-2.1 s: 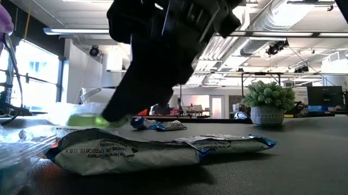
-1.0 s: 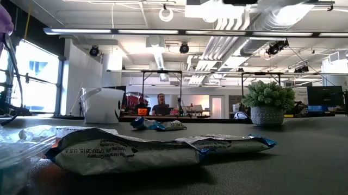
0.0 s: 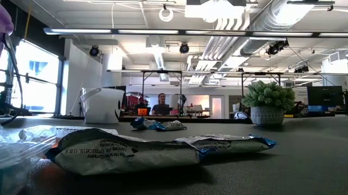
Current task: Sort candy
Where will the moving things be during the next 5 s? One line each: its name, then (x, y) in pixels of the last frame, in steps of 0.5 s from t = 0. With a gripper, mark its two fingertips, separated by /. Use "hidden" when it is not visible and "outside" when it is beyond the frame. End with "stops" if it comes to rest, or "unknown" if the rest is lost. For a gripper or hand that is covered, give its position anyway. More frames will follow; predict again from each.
right gripper: outside outside outside outside outside outside outside (140, 41)/(144, 46) (135, 45)/(139, 62) (126, 75)/(138, 94) (96, 105)/(122, 116)

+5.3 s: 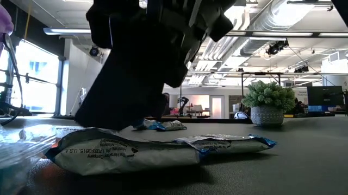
orange candy in clear wrapper: (67, 139) (64, 141) (79, 133) (167, 82) (242, 29) hidden hidden hidden hidden hidden hidden
silver and blue wrapped candy: (127, 152) (133, 156) (137, 160) stops
right gripper: (78, 123)/(113, 130) (74, 136)/(97, 138) (89, 136)/(100, 133) (176, 83)/(176, 79) (253, 29)/(247, 24) outside outside outside outside outside outside

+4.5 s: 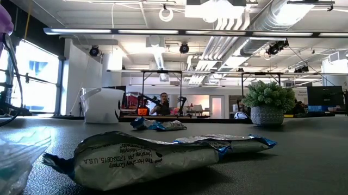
left gripper: outside outside outside outside outside outside outside outside (46, 60)/(38, 59) (66, 54)/(46, 46) (90, 87)/(37, 58)

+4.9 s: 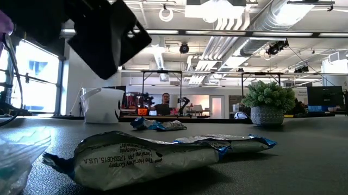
teal candy in clear wrapper: (12, 164) (12, 164) (17, 144) (63, 131) (152, 19) hidden hidden hidden hidden hidden hidden
silver and blue wrapped candy: (137, 160) (137, 160) (137, 160) (184, 151) stops
left gripper: (106, 79)/(46, 45) (28, 121)/(0, 108) (39, 171)/(0, 162) (34, 152)/(23, 159) (145, 27)/(140, 30) outside outside outside outside outside outside

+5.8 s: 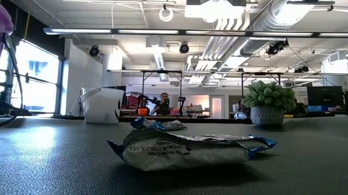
silver and blue wrapped candy: (172, 126) (172, 126) (172, 126) (172, 126) (172, 126) (172, 126) (172, 126) (172, 126) (172, 123) (172, 117) (168, 91)
left gripper: outside outside outside outside (108, 26)/(105, 27) (104, 36)/(101, 37) (105, 46)/(102, 46) (108, 48)/(105, 49) (107, 48)/(105, 49) (107, 47)/(104, 47) (103, 38)/(98, 38)
right gripper: outside outside outside outside (269, 39)/(255, 28) (214, 82)/(204, 76) (191, 116)/(180, 107) (181, 127)/(169, 118) (180, 126)/(170, 119) (178, 120)/(173, 116) (172, 94)/(170, 92)

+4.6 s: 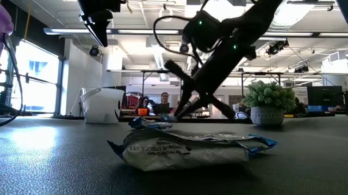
silver and blue wrapped candy: (172, 116) (167, 85) (155, 69) (133, 60) (111, 65) (111, 69) hidden hidden hidden hidden hidden
left gripper: (107, 47)/(104, 47) (102, 36)/(97, 36) (108, 26)/(103, 26) (114, 17)/(109, 18) (115, 12)/(110, 14) (114, 10)/(108, 13) (115, 10)/(109, 12) (113, 14)/(108, 18) (115, 26)/(111, 32) (133, 65)/(128, 71) (148, 81)/(142, 89)
right gripper: (177, 119)/(174, 116) (171, 88)/(169, 86) (158, 72)/(156, 69) (135, 63)/(134, 60) (113, 67)/(112, 64) (114, 70)/(111, 67) (118, 70)/(113, 66) (139, 73)/(133, 70) (168, 76)/(162, 73) (197, 67)/(192, 65) (196, 45)/(192, 43)

